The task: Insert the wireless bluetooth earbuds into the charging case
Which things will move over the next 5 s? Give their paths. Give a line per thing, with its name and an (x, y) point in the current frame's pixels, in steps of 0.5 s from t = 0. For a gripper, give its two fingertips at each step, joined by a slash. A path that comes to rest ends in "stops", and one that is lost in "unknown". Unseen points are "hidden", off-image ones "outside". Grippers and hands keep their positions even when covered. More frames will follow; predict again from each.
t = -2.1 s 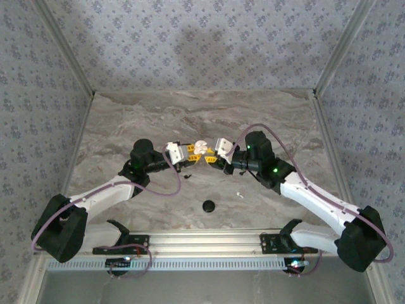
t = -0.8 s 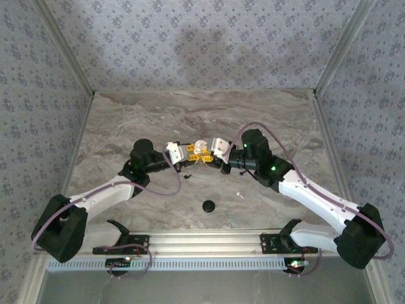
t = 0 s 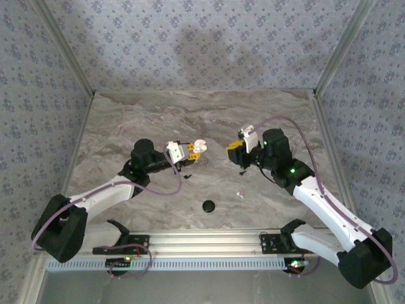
robot's right gripper: (227, 149)/(230, 146) (235, 162)/(240, 162) (238, 167)/(246, 168) (245, 173)/(254, 174) (246, 178)/(257, 178) (239, 190)/(249, 187) (236, 193)/(245, 191) (239, 193)/(247, 190) (240, 189)/(249, 188) (239, 193)/(248, 194) (239, 194)/(247, 194)

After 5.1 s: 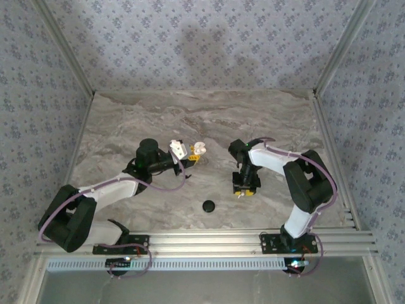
white charging case: (199, 149) (199, 149) (199, 149) (199, 149) (199, 149) (201, 152) (204, 153) (207, 152) (208, 149) (207, 146) (206, 144)
white earbud: (241, 195) (241, 195) (242, 195) (242, 195) (243, 194) (243, 182) (241, 172) hidden hidden hidden hidden
robot's left gripper: (198, 152)/(199, 155) (198, 152)/(199, 155) (198, 152)/(199, 155) (198, 152)/(199, 155) (198, 152)/(199, 155) (199, 154)/(200, 158) (203, 156)/(204, 160) (205, 155)/(207, 159) (206, 152)/(207, 156) (206, 150)/(207, 153) (205, 148)/(207, 151)
robot's right gripper: (239, 194)/(247, 195) (239, 195)/(246, 195) (238, 191)/(244, 192) (239, 192)/(245, 193) (241, 193)/(246, 193) (243, 179)/(247, 180) (239, 161)/(243, 163) (229, 144)/(233, 145) (216, 140)/(220, 141) (213, 138)/(216, 140) (210, 141)/(214, 142)

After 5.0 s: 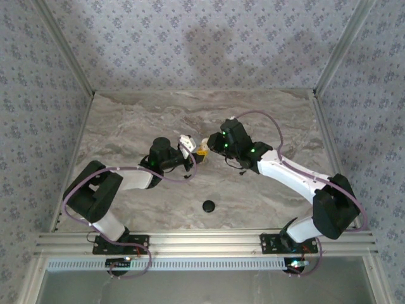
white charging case: (206, 144) (207, 145) (208, 146) (209, 147) (209, 147) (208, 149) (209, 138) (218, 127) (234, 131) (246, 144) (244, 147)
robot's left gripper: (205, 148)/(207, 151) (205, 148)/(207, 151) (207, 149)/(208, 153) (208, 151)/(209, 154) (208, 151)/(209, 155) (207, 151)/(208, 154) (208, 142)/(209, 144) (213, 123)/(216, 124) (236, 139)/(238, 138) (247, 145)/(249, 144) (245, 151)/(248, 150)
robot's right gripper: (210, 141)/(214, 143) (209, 140)/(218, 145) (223, 133)/(231, 135) (215, 140)/(220, 139) (207, 140)/(211, 138) (212, 143)/(214, 141) (231, 138)/(236, 138) (247, 144)/(254, 148) (257, 150)/(265, 155) (260, 153)/(267, 158) (260, 153)/(267, 158)

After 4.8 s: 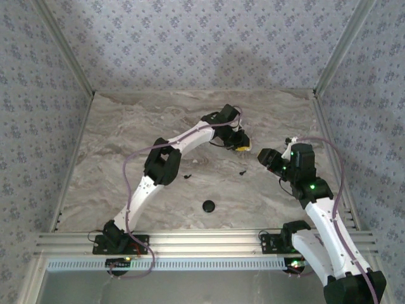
robot's left gripper: (246, 149)/(248, 148) (243, 152)/(247, 150) (235, 152)/(242, 151) (224, 140)/(233, 141) (178, 159)/(188, 157) (158, 163)/(167, 159) (155, 164)/(164, 160) (154, 164)/(163, 159) (154, 163)/(163, 159) (155, 163)/(164, 159) (168, 156)/(174, 153)
robot's right gripper: (260, 153)/(267, 158) (260, 153)/(267, 158) (260, 154)/(267, 159) (257, 158)/(265, 163) (234, 178)/(245, 179) (212, 198)/(226, 194) (204, 205)/(219, 201) (203, 210)/(217, 205) (202, 208)/(214, 205) (206, 207)/(216, 203) (206, 179)/(215, 173)

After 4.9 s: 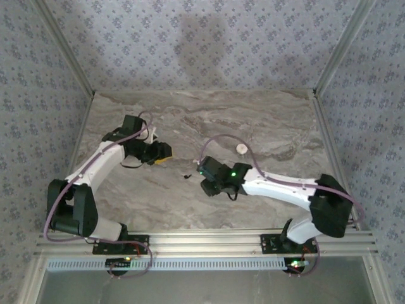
black charging case: hidden hidden hidden hidden (198, 151) (201, 149) (205, 141) (208, 138) (209, 139) (208, 144) (210, 148)
robot's left gripper: (165, 159)/(172, 156) (182, 155)/(187, 153) (189, 158)/(194, 157) (192, 158)/(196, 157) (194, 155)/(197, 155) (197, 150)/(199, 151) (199, 141)/(199, 142) (204, 140)/(205, 141) (204, 140)/(204, 141) (203, 137)/(204, 142) (206, 140)/(208, 146)
robot's right gripper: (208, 186)/(216, 180) (200, 164)/(208, 155) (197, 163)/(203, 153) (193, 161)/(199, 152) (191, 161)/(201, 147) (204, 149)/(217, 137) (214, 138)/(221, 131) (210, 138)/(212, 131) (212, 137)/(212, 134) (211, 142)/(212, 140) (213, 146)/(213, 144)

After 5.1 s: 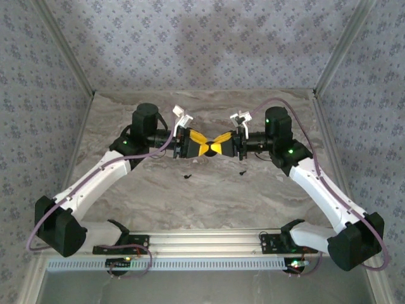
black charging case: (211, 149) (212, 145) (213, 142) (213, 139) (214, 141) (215, 147) (215, 153) (207, 165) (203, 167) stops
robot's left gripper: (207, 142)/(208, 148) (208, 147)/(208, 150) (209, 139)/(209, 141) (210, 139)/(211, 141) (210, 140)/(210, 144) (203, 140)/(206, 150) (195, 152)/(197, 164) (195, 158)/(195, 171) (197, 163)/(197, 176) (198, 164)/(198, 176) (199, 166)/(199, 171)
robot's right gripper: (213, 146)/(213, 144) (213, 147)/(214, 142) (220, 144)/(222, 136) (218, 138)/(219, 132) (218, 139)/(218, 137) (220, 145)/(220, 142) (219, 152)/(220, 149) (209, 166)/(209, 163) (207, 166)/(206, 164) (204, 167)/(204, 164) (203, 168)/(203, 160)

